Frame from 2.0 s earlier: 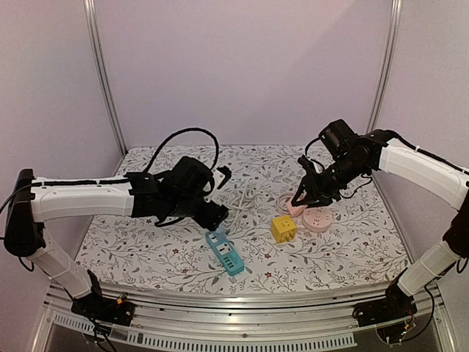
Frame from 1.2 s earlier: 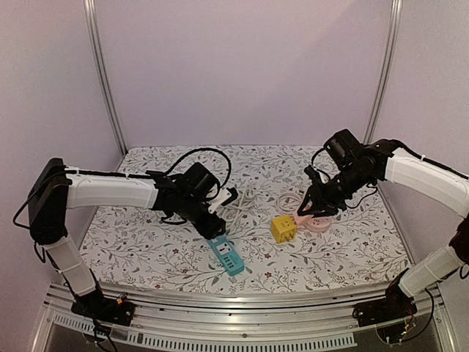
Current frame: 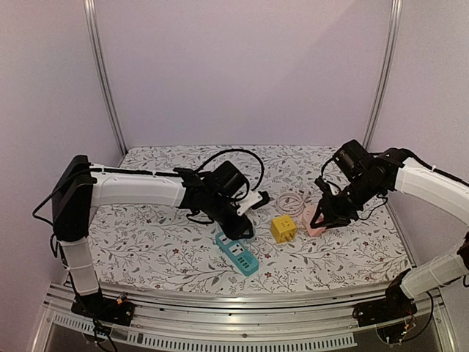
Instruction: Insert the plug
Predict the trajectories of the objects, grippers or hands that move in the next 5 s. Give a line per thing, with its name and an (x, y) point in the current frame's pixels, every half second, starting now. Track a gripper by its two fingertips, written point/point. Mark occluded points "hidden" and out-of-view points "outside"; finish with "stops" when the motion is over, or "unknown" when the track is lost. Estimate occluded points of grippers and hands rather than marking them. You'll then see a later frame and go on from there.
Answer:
light blue plug adapter: (246, 233) (264, 240) (243, 223) (229, 227) (230, 232) (231, 232) (227, 235) hidden (227, 235) stops
pink plug adapter: (317, 227) (320, 230) (315, 228) (313, 227) (313, 227) (312, 228) (311, 228) (311, 228) (300, 225) (276, 231) (247, 243)
robot's left gripper: (245, 227)/(252, 236) (262, 231)/(268, 241) (236, 213)/(244, 222) (224, 219)/(232, 228) (227, 223)/(234, 232) (228, 222)/(235, 231) (224, 223)/(232, 232) (222, 228)/(230, 236) (215, 220)/(232, 236) (197, 206)/(220, 221) (175, 214)/(197, 229)
robot's right gripper: (312, 226)/(319, 227) (316, 228)/(323, 229) (311, 226)/(317, 228) (310, 225)/(317, 226) (309, 226)/(316, 227) (308, 227)/(315, 228) (307, 226)/(314, 227) (307, 227)/(314, 228) (303, 224)/(310, 225) (256, 229)/(264, 227) (241, 243)/(249, 240)

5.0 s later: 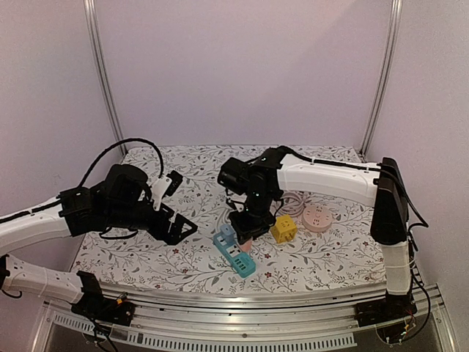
robot's left gripper: (174, 214)/(196, 228) (152, 206)/(175, 225) (142, 199)/(167, 218) stops
robot's right gripper: (241, 242)/(249, 240) (239, 243)/(247, 240) (235, 241)/(243, 238) (235, 241)/(243, 238) (237, 243)/(245, 241) (239, 245)/(247, 242) (239, 246)/(247, 243) (238, 247)/(247, 244) (236, 251)/(244, 248) (235, 250)/(244, 247) (222, 247)/(242, 241)

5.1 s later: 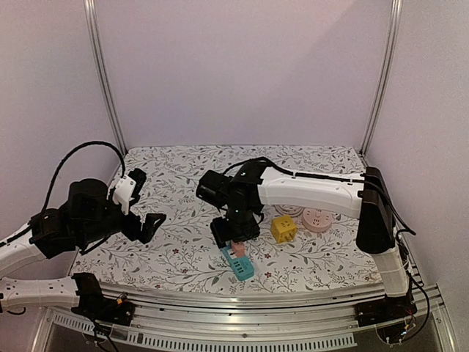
yellow cube adapter: (284, 229) (284, 229) (284, 229) (284, 229) (285, 228) (286, 228) (281, 214) (280, 197) (284, 194) (281, 197) (279, 203)
robot's left gripper: (140, 198)/(165, 217) (128, 187)/(156, 201) (150, 162)/(181, 170) (169, 151)/(199, 154) (185, 162)/(216, 165) (194, 162)/(224, 167) (223, 162)/(250, 163) (243, 183)/(267, 179) (254, 188)/(276, 179) (264, 192)/(285, 181) (267, 196)/(287, 187)
robot's right gripper: (221, 246)/(242, 240) (239, 228)/(269, 222) (271, 226)/(301, 222) (272, 226)/(300, 221) (275, 232)/(300, 226) (279, 226)/(294, 223) (273, 210)/(289, 206) (278, 203)/(291, 196) (283, 197)/(295, 186) (281, 203)/(291, 188) (277, 211)/(286, 195)

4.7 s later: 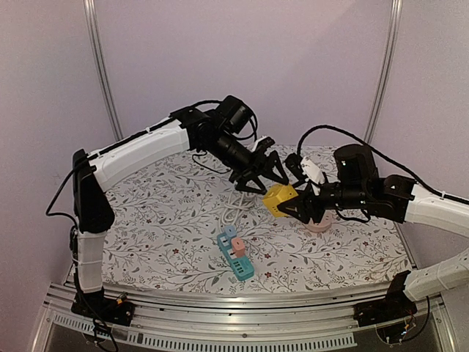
yellow cube adapter: (280, 200) (277, 205) (277, 207) (272, 205) (260, 198) (250, 197) (241, 203) (245, 204) (255, 205) (259, 205) (259, 205)
round pink power socket: (317, 219) (317, 219) (317, 219) (317, 219) (317, 219) (317, 219) (317, 219) (308, 225) (298, 230) (295, 230) (285, 232)
coiled pink cord: hidden hidden hidden hidden hidden (290, 204) (290, 204) (288, 205) (286, 207) (283, 207) (271, 210)
robot's left gripper: (267, 193)/(288, 183) (265, 202)/(286, 195) (268, 208)/(285, 204) (268, 208)/(285, 204) (253, 199)/(271, 196) (240, 198)/(258, 196) (230, 203)/(249, 203) (231, 203)/(251, 203) (246, 204)/(265, 205) stops
robot's right gripper: (279, 206)/(288, 191) (276, 211)/(286, 195) (276, 214)/(285, 198) (276, 214)/(286, 197) (278, 210)/(299, 190) (314, 195)/(335, 196) (318, 203)/(332, 207) (311, 211)/(321, 214) (301, 220)/(311, 223) (293, 216)/(303, 217) (271, 219)/(280, 219)

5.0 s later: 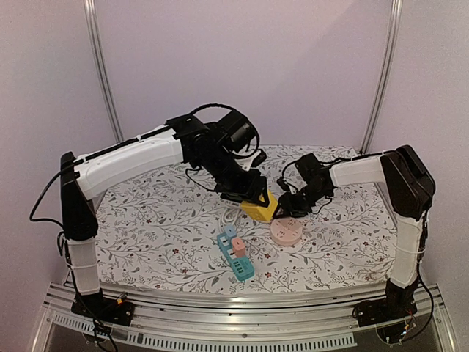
yellow cube adapter: (259, 205) (255, 210) (256, 209) (264, 214) (273, 220) (279, 228) (276, 224) (270, 224) (270, 227) stops
round pink power socket: (286, 231) (271, 243) (266, 243) stops
coiled pink cord: (273, 210) (251, 218) stops
robot's left gripper: (249, 203)/(267, 205) (245, 207)/(263, 211) (246, 206)/(265, 211) (250, 200)/(268, 206) (262, 209)/(278, 217) (272, 226)/(286, 233) (268, 217)/(282, 226) (262, 216)/(276, 226) (262, 220)/(276, 230) stops
robot's right gripper: (274, 217)/(283, 218) (259, 227)/(268, 227) (262, 218)/(273, 218) (280, 189)/(304, 191) (307, 199)/(332, 205) (309, 206)/(334, 212) (310, 208)/(335, 214) stops

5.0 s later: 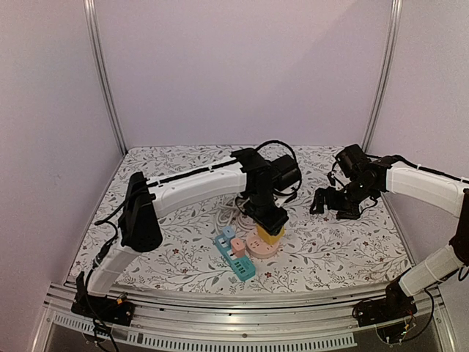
yellow cube adapter: (270, 230) (264, 232) (267, 230) (263, 228) (258, 223) (257, 222) (260, 227) stops
robot's left gripper: (262, 222)/(276, 234) (254, 223)/(267, 237) (259, 220)/(271, 234) (253, 218)/(266, 230) (251, 217)/(264, 225) (248, 214)/(262, 223) (253, 222)/(267, 231) stops
robot's right gripper: (311, 212)/(336, 217) (311, 215)/(336, 219) (312, 220)/(337, 225) (310, 213)/(335, 218) (312, 217)/(337, 223) (313, 220)/(338, 227) (314, 222)/(339, 228) stops

